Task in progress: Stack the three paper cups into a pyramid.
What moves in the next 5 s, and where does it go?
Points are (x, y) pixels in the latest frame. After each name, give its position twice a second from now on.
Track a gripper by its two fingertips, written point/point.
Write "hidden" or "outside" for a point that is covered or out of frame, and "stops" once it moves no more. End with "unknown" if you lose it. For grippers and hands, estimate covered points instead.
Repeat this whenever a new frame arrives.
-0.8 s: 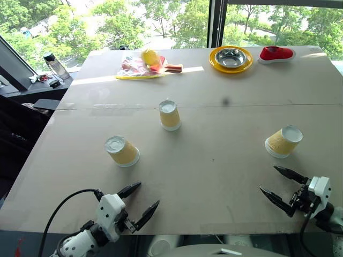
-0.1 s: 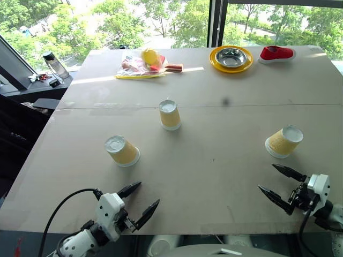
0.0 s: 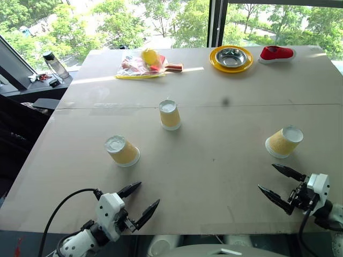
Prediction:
yellow paper cup: (123, 152) (123, 152) (123, 152) (124, 150) (128, 148) (142, 144) (157, 139) (200, 131) (219, 126) (221, 122) (228, 123)
yellow paper cup: (284, 142) (284, 142) (284, 142) (286, 143) (287, 143) (287, 143) (287, 143) (284, 142) (281, 140) (278, 138) (285, 140)
left gripper: (142, 182)/(160, 199) (134, 175)/(154, 188) (141, 164)/(162, 180) (115, 159)/(140, 166) (107, 149)/(134, 151) (126, 141)/(149, 143) (145, 132)/(164, 135) (194, 119)/(209, 128) (212, 111)/(227, 125) (198, 107)/(217, 126) (147, 107)/(169, 115)
right gripper: (257, 185)/(271, 164) (256, 182)/(269, 161) (255, 182)/(268, 161) (246, 179)/(257, 152) (240, 177)/(248, 145) (240, 178)/(247, 145) (239, 180)/(246, 145) (246, 165)/(260, 140) (248, 156)/(268, 139) (245, 158)/(266, 140) (237, 158)/(255, 134)

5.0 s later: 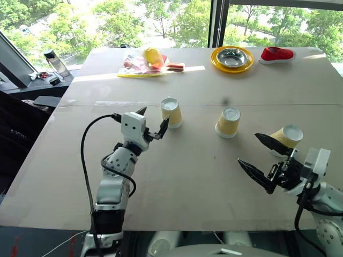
yellow paper cup: (171, 113) (169, 114) (179, 116) (198, 118) (201, 120) stops
yellow paper cup: (285, 140) (282, 140) (280, 139) (278, 138) (278, 138) (277, 138) (276, 137) (273, 127) (269, 114) (235, 103) (217, 103)
left gripper: (147, 107)/(169, 115) (157, 106)/(177, 110) (174, 107)/(191, 110) (195, 108)/(210, 113) (194, 98)/(210, 109) (187, 80)/(206, 100) (198, 112)/(209, 139) (194, 118)/(205, 144) (187, 120)/(200, 145) (174, 120)/(189, 141) (167, 124)/(184, 144)
right gripper: (237, 158)/(255, 134) (233, 156)/(250, 131) (234, 155)/(253, 132) (239, 155)/(261, 136) (253, 146)/(279, 131) (275, 130)/(306, 120) (272, 128)/(299, 122) (266, 117)/(289, 110) (260, 104)/(279, 96) (226, 94)/(241, 84) (211, 99)/(226, 85)

